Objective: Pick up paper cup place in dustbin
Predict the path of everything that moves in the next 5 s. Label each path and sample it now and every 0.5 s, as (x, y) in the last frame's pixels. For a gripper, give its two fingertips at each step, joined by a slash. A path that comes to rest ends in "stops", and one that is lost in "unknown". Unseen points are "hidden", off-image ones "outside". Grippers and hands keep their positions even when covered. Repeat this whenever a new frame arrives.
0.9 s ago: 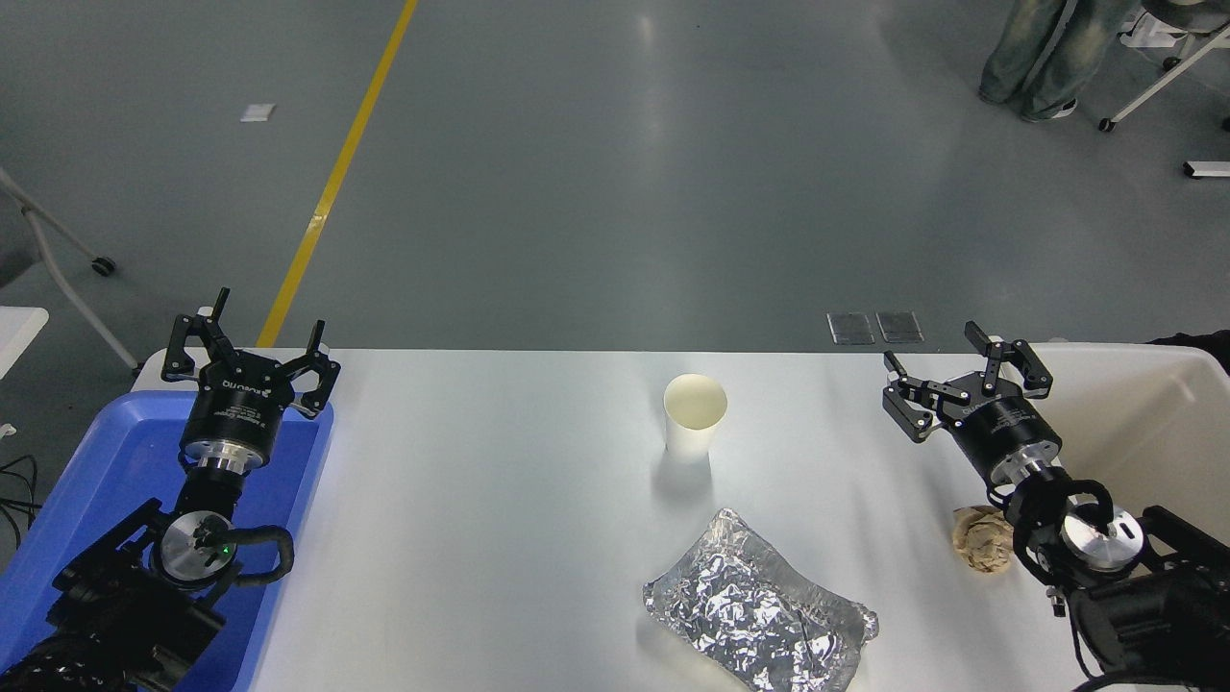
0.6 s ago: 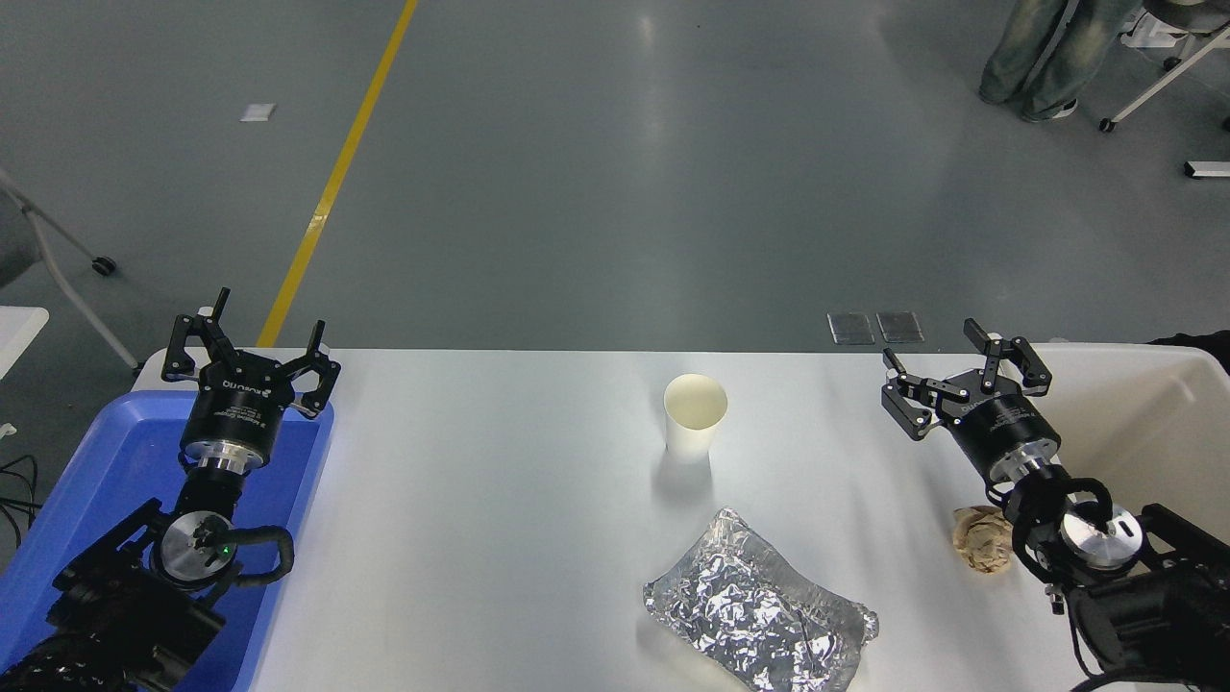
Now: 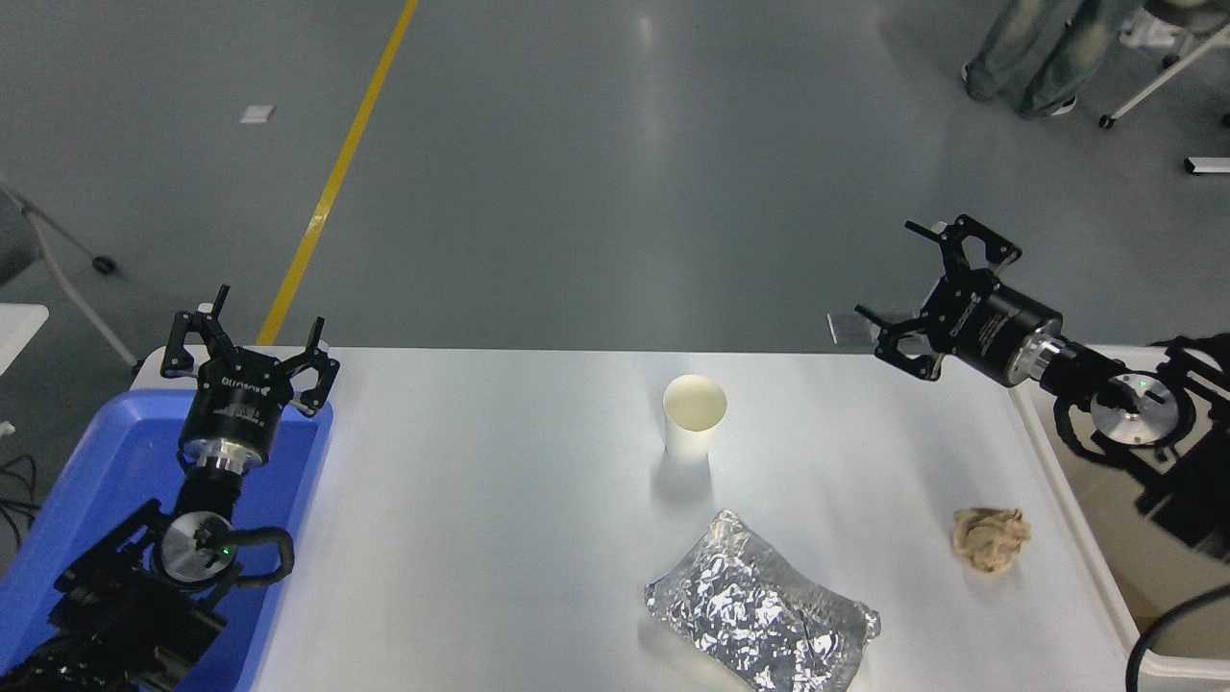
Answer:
white paper cup: (694, 417) (694, 417) (694, 417) (694, 417) (694, 417) (694, 417) (694, 417) (694, 417) (681, 415) (680, 386) (743, 306)
robot's right gripper: (902, 236)/(857, 309) (818, 332)/(876, 380) (865, 443)/(965, 442) (895, 409)/(1013, 406) (845, 393)/(957, 387) (727, 342)/(810, 345) (696, 375)/(766, 385) (702, 397)/(738, 403) (715, 410)/(715, 410) (708, 389)/(708, 389) (794, 269)/(794, 269)

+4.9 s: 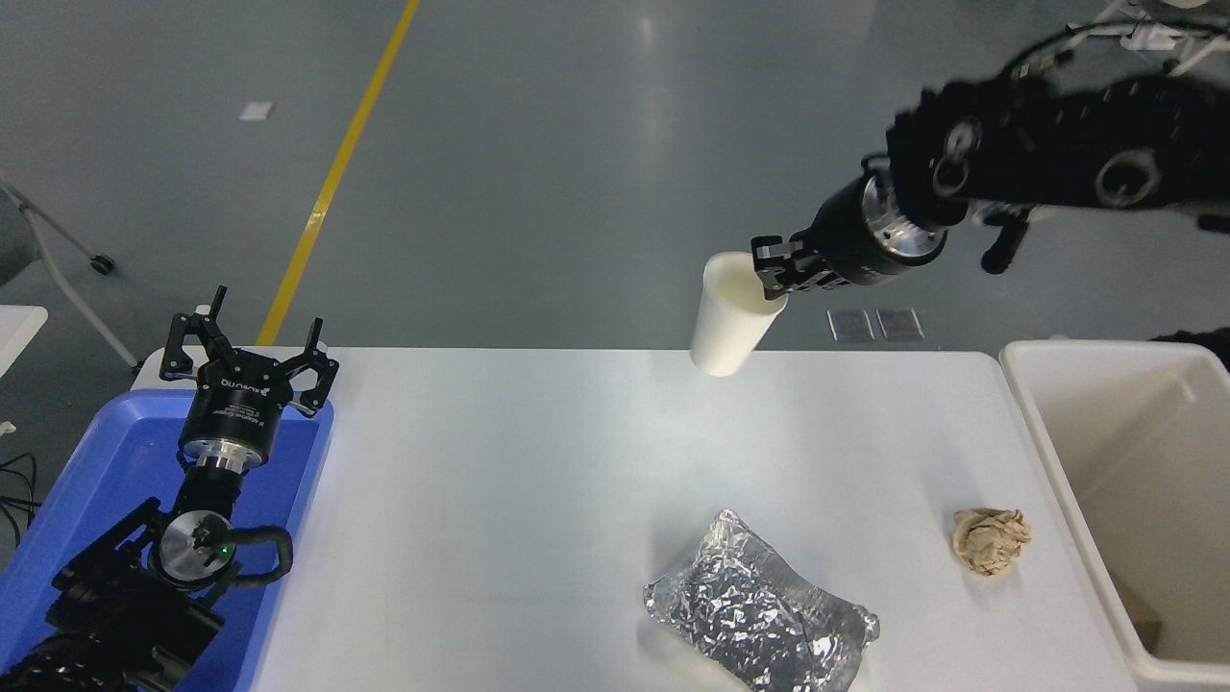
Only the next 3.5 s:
white paper cup: (736, 313) (781, 263) (971, 238) (1178, 308) (1222, 398) (1198, 467) (1165, 490) hidden
robot's right gripper: (783, 283)/(783, 283) (824, 215)/(824, 215) (1023, 202)/(1023, 202) outside outside outside (1172, 478)/outside (1139, 377)/(1226, 421)

